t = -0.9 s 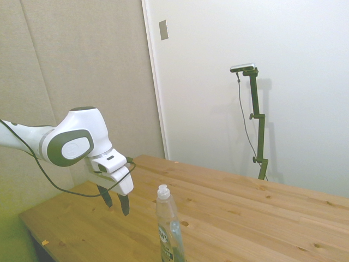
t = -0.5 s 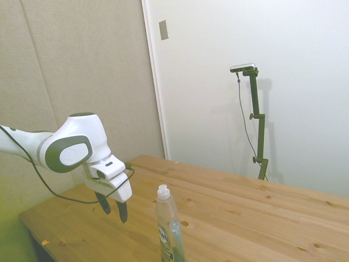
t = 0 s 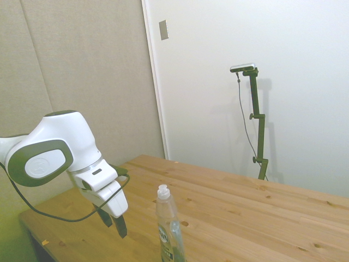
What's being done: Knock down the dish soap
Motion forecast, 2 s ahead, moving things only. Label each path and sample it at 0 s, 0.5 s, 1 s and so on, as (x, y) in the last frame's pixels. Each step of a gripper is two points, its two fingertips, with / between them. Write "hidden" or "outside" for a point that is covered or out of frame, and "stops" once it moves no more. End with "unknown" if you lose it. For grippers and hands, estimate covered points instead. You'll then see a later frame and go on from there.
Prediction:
clear Dawn dish soap bottle: (170, 231) (170, 231) (175, 228) (180, 225) (185, 222)
gripper: (124, 232)/(111, 222) (141, 246)/(133, 237) (152, 235)/(150, 233) (179, 217)/(179, 217) (185, 196)/(185, 196)

